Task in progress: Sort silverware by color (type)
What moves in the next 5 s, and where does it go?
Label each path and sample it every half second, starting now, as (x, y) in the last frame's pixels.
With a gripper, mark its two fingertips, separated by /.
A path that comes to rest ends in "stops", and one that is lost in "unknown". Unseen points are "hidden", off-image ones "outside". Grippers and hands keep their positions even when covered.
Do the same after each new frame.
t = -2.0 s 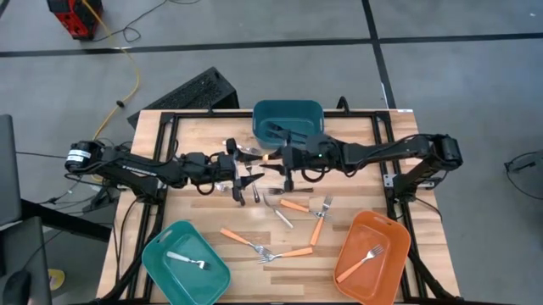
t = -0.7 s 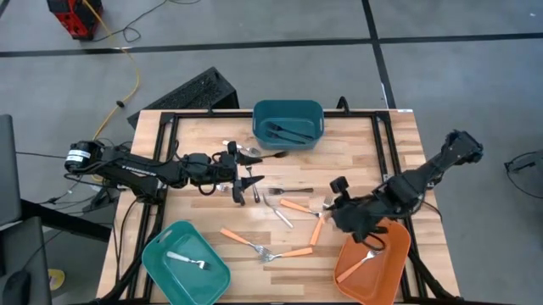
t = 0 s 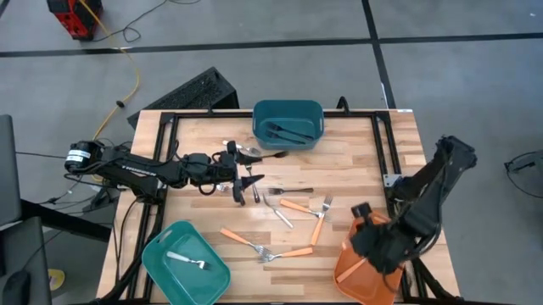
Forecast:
orange-handled fork: (346, 243) (350, 252) (355, 261) (359, 265) (361, 263) stops
robot's left gripper: (262, 161)/(264, 175) (262, 161)/(264, 175) (262, 160)/(264, 174) (261, 158)/(264, 173) (261, 158)/(264, 173) (261, 159)/(264, 173) (262, 160)/(264, 174) (257, 159)/(261, 171) (241, 157)/(248, 165) (244, 163)/(253, 170) (251, 174)/(261, 180)
robot's right gripper: (356, 244)/(354, 239) (362, 264)/(360, 259) (363, 265)/(360, 261) (362, 262)/(360, 258) (366, 262)/(363, 258) (364, 263)/(360, 256) (361, 261)/(356, 253) (361, 246)/(358, 237) (351, 238)/(349, 229) (347, 234)/(345, 225) (345, 236)/(343, 226)

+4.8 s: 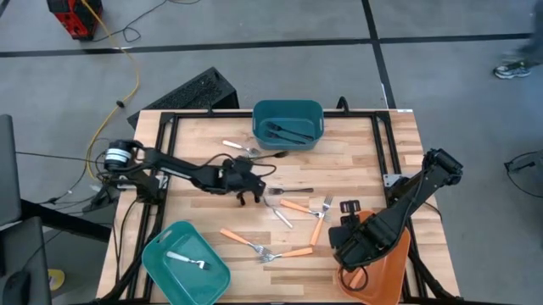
black fork: (253, 181) (253, 181) (253, 181) (253, 181) (253, 181) (253, 179) (258, 176) (265, 172) (266, 173) (263, 177) (261, 178)
robot's left gripper: (251, 169)/(260, 175) (250, 174)/(259, 179) (245, 173)/(255, 177) (247, 174)/(255, 177) (250, 177)/(257, 180) (251, 179)/(251, 180) (254, 183)/(254, 183) (262, 171)/(262, 171) (271, 175)/(271, 175) (263, 179)/(263, 179) (263, 178)/(263, 178)
robot's right gripper: (345, 235)/(343, 226) (344, 236)/(342, 226) (341, 237)/(339, 227) (338, 240)/(337, 230) (338, 241)/(336, 231) (337, 242)/(335, 232) (330, 241)/(329, 231) (316, 220)/(317, 210) (306, 203)/(308, 192) (276, 189)/(278, 170) (268, 185)/(268, 165)

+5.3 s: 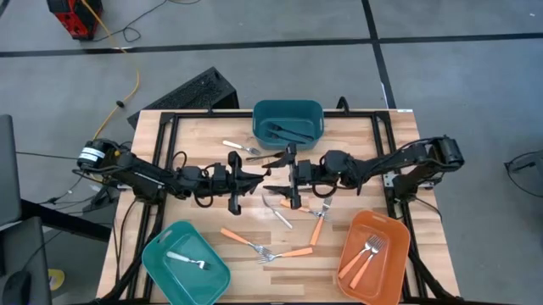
black fork: (261, 179) (261, 179) (263, 177) (266, 175) (266, 171) (278, 159) (279, 141) (279, 134) (279, 130) (280, 130) hidden
robot's left gripper: (263, 178)/(263, 178) (264, 179)/(264, 179) (264, 179)/(264, 179) (264, 178)/(264, 178) (264, 175)/(265, 186) (258, 166)/(262, 180) (255, 165)/(258, 179) (242, 155)/(246, 170) (233, 152)/(237, 167) stops
robot's right gripper: (263, 184)/(262, 164) (259, 185)/(259, 167) (259, 177)/(259, 176) (259, 176)/(259, 175) (259, 171)/(259, 170) (272, 162)/(272, 161) (276, 135)/(276, 134) (276, 114)/(277, 113) (275, 115)/(275, 115) (271, 116)/(271, 115) (274, 120)/(274, 120)

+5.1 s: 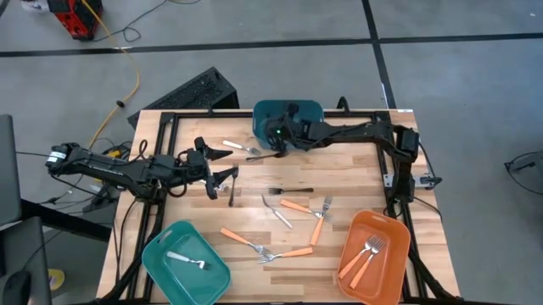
robot's left gripper: (233, 153)/(237, 168) (233, 154)/(238, 169) (233, 155)/(238, 169) (233, 155)/(238, 169) (233, 155)/(238, 170) (233, 156)/(238, 170) (233, 156)/(238, 170) (233, 156)/(238, 170) (233, 156)/(238, 170) (228, 150)/(235, 161) (226, 174)/(228, 187)
robot's right gripper: (276, 119)/(276, 118) (278, 126)/(278, 125) (281, 125)/(281, 124) (281, 126)/(281, 125) (278, 129)/(279, 127) (278, 129)/(279, 127) (280, 131)/(281, 129) (277, 133)/(279, 129) (275, 130)/(277, 124) (284, 118)/(287, 112) (292, 125)/(294, 118)

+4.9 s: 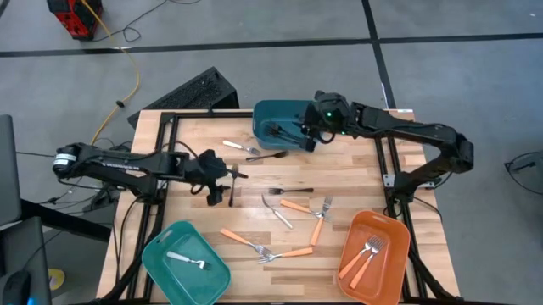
white-handled fork: hidden hidden (209, 182) (209, 182) hidden hidden hidden hidden (234, 171) (232, 166) (235, 167)
robot's left gripper: (228, 173)/(230, 187) (216, 176)/(218, 189) (217, 174)/(220, 186) (224, 180)/(226, 192) (225, 179)/(228, 192) (225, 181)/(228, 192) (224, 184)/(225, 184) (238, 182)/(238, 182) (239, 167)/(239, 167) stops
robot's right gripper: (292, 124)/(294, 117) (292, 128)/(294, 122) (292, 128)/(294, 122) (293, 129)/(295, 122) (293, 129)/(295, 122) (294, 130)/(296, 123) (294, 130)/(296, 123) (289, 134)/(291, 128) (271, 154)/(270, 147) (247, 171)/(244, 158) (237, 176)/(234, 159)

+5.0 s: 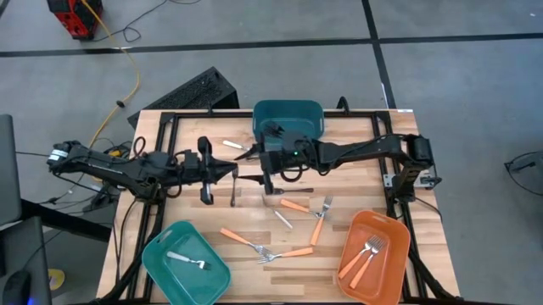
white-handled fork: (235, 167) (237, 168) (237, 166) (239, 162) (242, 158) (227, 186) (212, 214) (197, 241) (200, 249) stops
robot's left gripper: (237, 165)/(237, 165) (241, 166)/(241, 166) (242, 166)/(242, 166) (243, 167)/(243, 172) (236, 153)/(239, 170) (216, 139)/(221, 150) (208, 136)/(212, 143) (204, 134)/(207, 140) stops
robot's right gripper: (237, 176)/(234, 159) (236, 175)/(234, 157) (236, 166)/(236, 163) (237, 167)/(236, 164) (240, 160)/(240, 157) (237, 176)/(236, 173) (203, 215)/(202, 212) (195, 246)/(193, 244) (199, 252)/(197, 251) (198, 256)/(195, 255) (198, 256)/(196, 255)

